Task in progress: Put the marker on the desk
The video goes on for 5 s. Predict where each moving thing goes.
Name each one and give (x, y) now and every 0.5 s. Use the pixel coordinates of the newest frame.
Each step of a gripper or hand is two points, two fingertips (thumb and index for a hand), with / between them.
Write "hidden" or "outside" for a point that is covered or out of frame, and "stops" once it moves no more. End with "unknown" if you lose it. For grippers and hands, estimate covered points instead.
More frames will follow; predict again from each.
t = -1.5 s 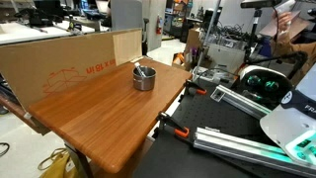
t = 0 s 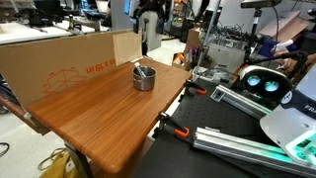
black and white marker: (143, 75) (143, 75) (143, 75) (143, 75) (141, 74) (133, 61) (123, 50) (118, 64) (116, 79) (114, 84) (113, 86)
human hand: (276, 50)/(285, 47) (279, 57)/(287, 55) (281, 64)/(289, 63) (279, 67)/(288, 65) (276, 62)/(286, 61) (268, 50)/(277, 49) (269, 56)/(277, 55) (271, 62)/(280, 61) outside outside outside
gripper: (159, 33)/(137, 33) (146, 51)/(125, 53) (146, 62)/(127, 66) (143, 65)/(130, 68) (137, 65)/(133, 66) (130, 52)/(125, 52) (123, 35)/(118, 33) (121, 54)/(116, 53) (115, 69)/(109, 68) (114, 76)/(109, 76) (117, 78)/(108, 80)

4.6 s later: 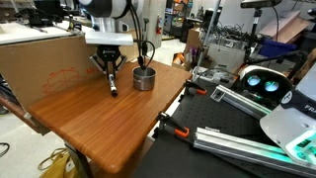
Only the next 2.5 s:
human hand: outside outside outside (273, 59)/(284, 58) (276, 51)/(285, 48) outside
gripper: (114, 78)/(109, 78) (118, 78)/(107, 79) (120, 73)/(99, 76) (113, 66)/(90, 68) (112, 45)/(83, 44) (113, 47)/(85, 46)

